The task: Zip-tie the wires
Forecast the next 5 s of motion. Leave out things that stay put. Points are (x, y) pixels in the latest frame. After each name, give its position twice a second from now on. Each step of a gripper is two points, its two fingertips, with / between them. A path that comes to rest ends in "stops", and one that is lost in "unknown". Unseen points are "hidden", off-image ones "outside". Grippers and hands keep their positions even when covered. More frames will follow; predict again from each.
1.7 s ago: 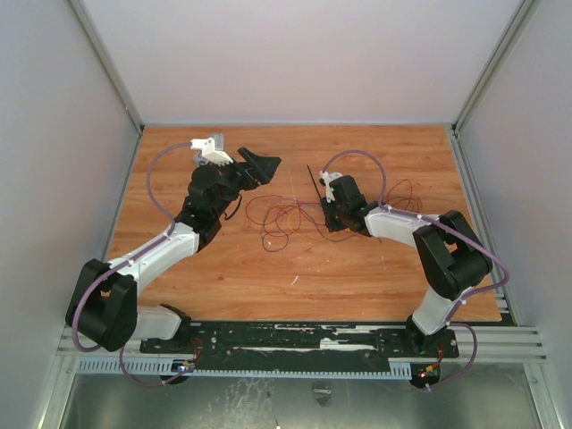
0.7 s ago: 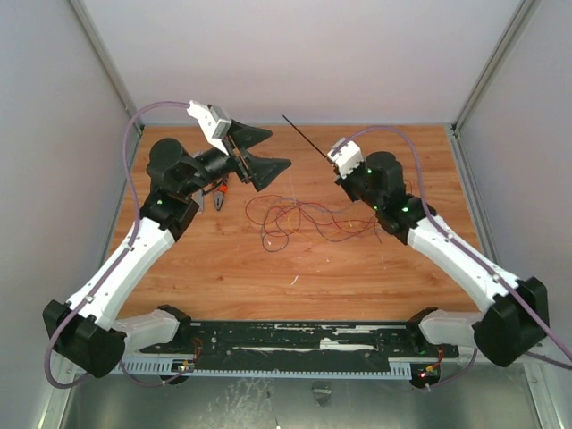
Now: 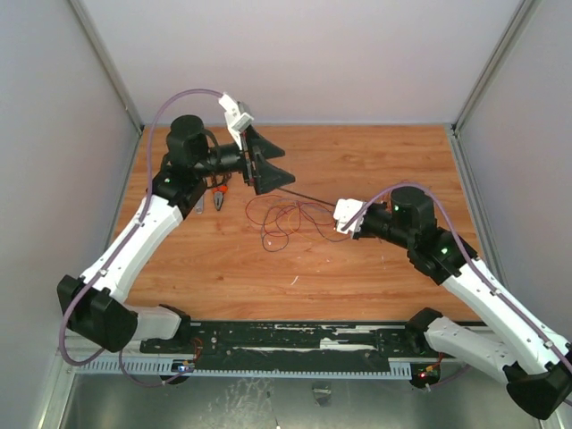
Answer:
black zip tie: (309, 198) (298, 212) (287, 225) (280, 233) (282, 235) (283, 236) (275, 221) (268, 208) (270, 207) (274, 209) (275, 206)
left gripper: (285, 153)/(296, 179) (296, 183)/(301, 204) (306, 212)/(307, 229) (314, 230)/(310, 244) (316, 231)/(312, 241) (317, 229)/(316, 233) (305, 204)/(305, 207) (289, 181)/(289, 185) stops
right gripper: (344, 207)/(343, 212) (336, 217)/(336, 221) (328, 226)/(328, 230) (323, 231)/(323, 236) (323, 233)/(323, 238) (327, 226)/(326, 233) (339, 204)/(329, 220) (330, 198)/(318, 220) (302, 200)/(294, 222) (282, 193)/(277, 211) (276, 200)/(275, 204)

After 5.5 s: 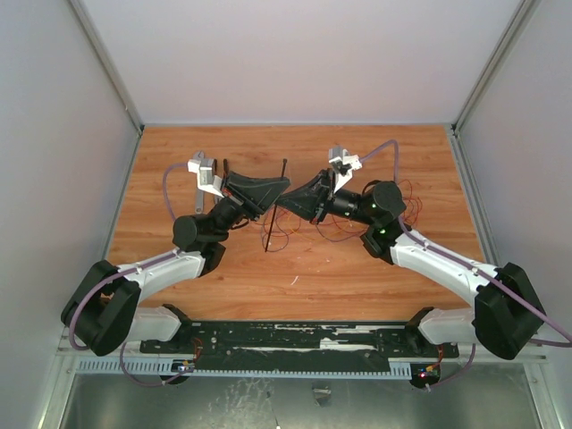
black zip tie: (274, 206) (279, 209) (283, 213) (287, 215) (288, 214) (289, 204) (289, 195) (302, 162) (313, 148) (314, 164) (317, 178)
left gripper: (290, 180)/(290, 183) (290, 182)/(292, 188) (291, 183)/(294, 193) (291, 185)/(295, 196) (290, 182)/(292, 190) (291, 172)/(293, 178) (292, 162)/(293, 166) (305, 128)/(305, 131) (317, 117)/(317, 120) (318, 133)/(318, 136) (322, 147)/(322, 149)
right gripper: (276, 199)/(275, 203) (279, 202)/(278, 206) (282, 206)/(282, 209) (284, 209)/(284, 212) (286, 209)/(286, 212) (293, 203)/(290, 210) (300, 198)/(294, 208) (336, 189)/(327, 198) (343, 192)/(334, 200) stops

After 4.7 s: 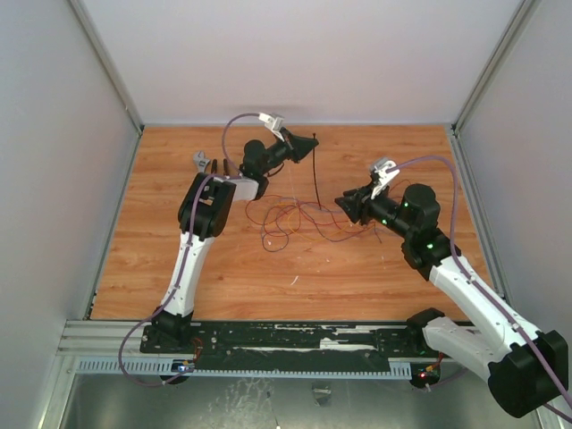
black zip tie: (315, 172) (319, 183) (319, 194) (319, 196) (319, 197) (318, 199) (318, 199) (318, 198) (315, 204) (313, 212) (314, 217)
left gripper: (318, 140)/(318, 143) (325, 152)/(325, 155) (327, 163)/(327, 166) (326, 166)/(326, 168) (326, 166)/(326, 169) (324, 169)/(324, 172) (325, 170)/(325, 172) (326, 171)/(326, 173) (322, 175)/(322, 178) (319, 182)/(319, 184) (319, 186)/(319, 189)
right gripper: (343, 192)/(335, 200) (342, 194)/(333, 202) (338, 215)/(325, 225) (337, 237)/(323, 249) (333, 241)/(319, 253) (325, 233)/(312, 244) (318, 220)/(307, 231) (316, 209)/(305, 220) stops

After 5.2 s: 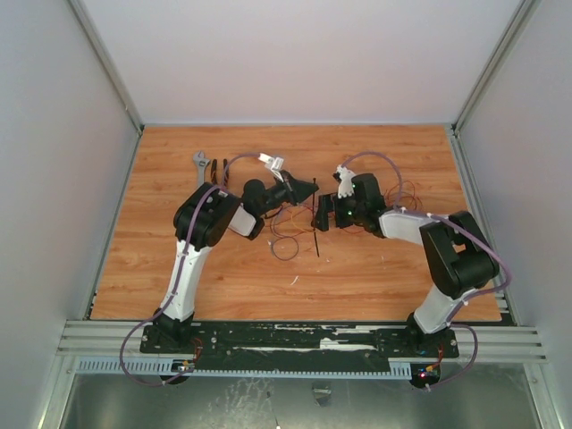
right gripper: (321, 211)/(311, 223) (334, 208)/(323, 221) (332, 213)/(321, 238) (329, 217)/(319, 255) (325, 218)/(315, 265) (322, 210)/(312, 256) (317, 200)/(308, 245) (314, 190)/(304, 234) (318, 192)/(308, 237) (329, 204)/(320, 249) (329, 210)/(324, 254)

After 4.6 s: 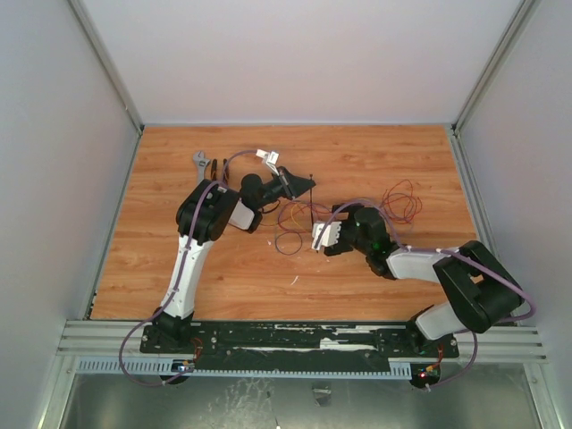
right gripper: (333, 207)/(324, 252) (328, 211)/(324, 255) (320, 213)/(322, 254) (315, 216)/(319, 255) (313, 219)/(318, 255) (313, 221)/(319, 259) (314, 222)/(319, 261) (313, 221)/(318, 259) (310, 224)/(317, 265) (309, 213)/(314, 253) (309, 201)/(311, 241)

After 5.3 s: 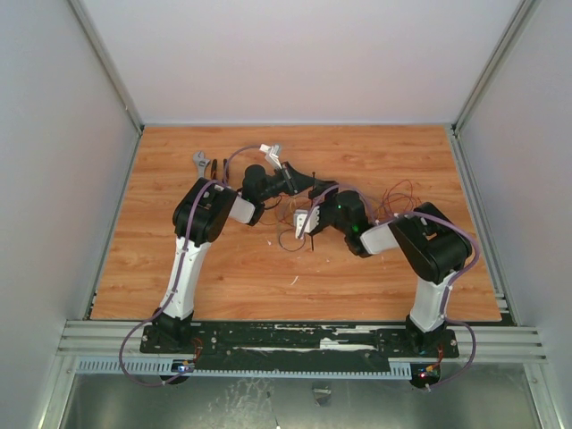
right gripper: (308, 194)/(309, 233) (307, 189)/(307, 230) (311, 208)/(314, 249) (314, 212)/(318, 252) (310, 214)/(316, 250) (304, 220)/(310, 243) (300, 226)/(305, 241) (297, 232)/(300, 240) (297, 237)/(298, 240) (299, 234)/(300, 237) (301, 231)/(302, 234)

